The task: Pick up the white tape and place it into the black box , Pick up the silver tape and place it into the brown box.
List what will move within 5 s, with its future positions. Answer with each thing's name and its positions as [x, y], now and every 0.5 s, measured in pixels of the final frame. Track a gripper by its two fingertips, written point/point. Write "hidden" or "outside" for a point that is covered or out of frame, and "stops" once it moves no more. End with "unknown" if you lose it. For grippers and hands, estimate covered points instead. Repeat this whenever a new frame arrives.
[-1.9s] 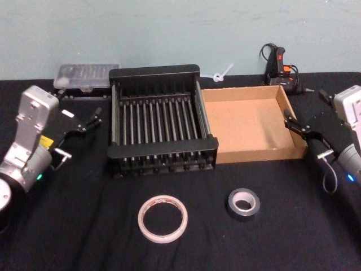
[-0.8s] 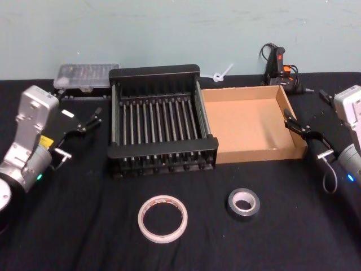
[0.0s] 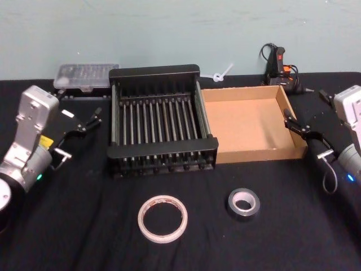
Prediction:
robot's right gripper: [286, 109]/[319, 93] [286, 109]/[319, 93] [284, 111]/[317, 96] [275, 122]/[307, 107] [259, 147]/[289, 130] [249, 176]/[276, 157] [243, 191]/[268, 171] [240, 195]/[264, 175] [239, 197]/[263, 176] [239, 196]/[262, 177] [244, 192]/[257, 181]

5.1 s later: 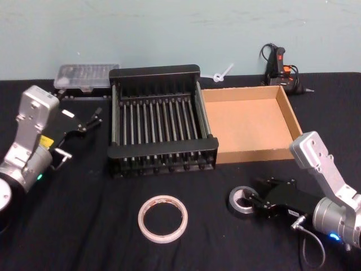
silver tape roll: [244, 202] [248, 200] [248, 190] [252, 161] [253, 132] [248, 113] [245, 103] [243, 106] [241, 110] [241, 113] [241, 116]
robot's right gripper: [246, 191]/[256, 182] [250, 188]/[254, 185] [252, 176]/[256, 173] [258, 145]/[262, 142] [265, 113]/[270, 111] [259, 96]/[264, 93] [253, 91]/[258, 89] [250, 97]/[255, 95] [248, 101]/[252, 99] [246, 101]/[254, 97] [239, 103]/[260, 94]

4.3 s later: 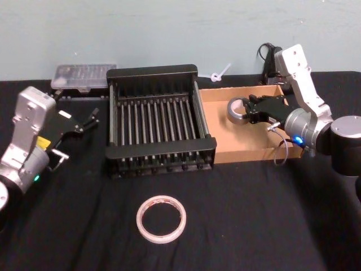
silver tape roll: [241, 111] [241, 115] [240, 118] [240, 121] stops
robot's right gripper: [248, 101]/[252, 99] [242, 102]/[257, 95] [237, 105]/[263, 93] [236, 105]/[263, 93] [241, 104]/[268, 91] [246, 116]/[273, 100] [248, 145]/[274, 127] [227, 175]/[248, 151] [197, 188]/[214, 159] [172, 197]/[188, 167] [161, 206]/[176, 175]

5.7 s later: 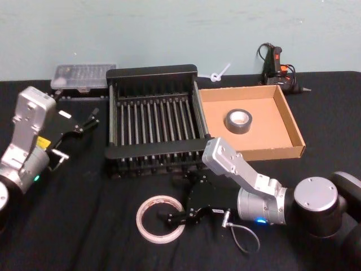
white tape roll: [162, 219] [162, 219] [162, 219] [162, 219] [165, 221] [167, 222] [169, 215] [172, 205] [176, 181] [181, 147] [181, 118]
robot's right gripper: [162, 211]/[176, 180] [162, 212]/[176, 182] [161, 215]/[175, 184] [161, 215]/[175, 184] [163, 209]/[172, 189] [168, 201]/[171, 196] [169, 200]/[171, 196] [172, 187]/[173, 184] [182, 159]/[184, 156] [189, 125]/[191, 121] [191, 94]/[194, 92]

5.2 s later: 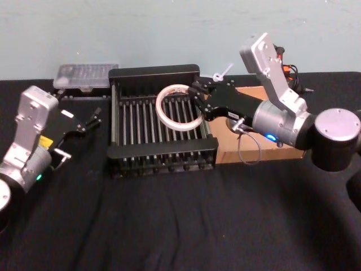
white tape roll: [180, 108] [173, 103] [171, 106] [171, 116] [174, 129] stops
robot's right gripper: [190, 89]/[193, 86] [186, 87]/[189, 85] [182, 92]/[185, 90] [180, 93]/[186, 88] [174, 97]/[191, 84] [171, 100]/[194, 82] [173, 99]/[197, 82] [191, 88]/[217, 72] [228, 89]/[257, 76] [249, 104]/[279, 93] [251, 107]/[282, 97]

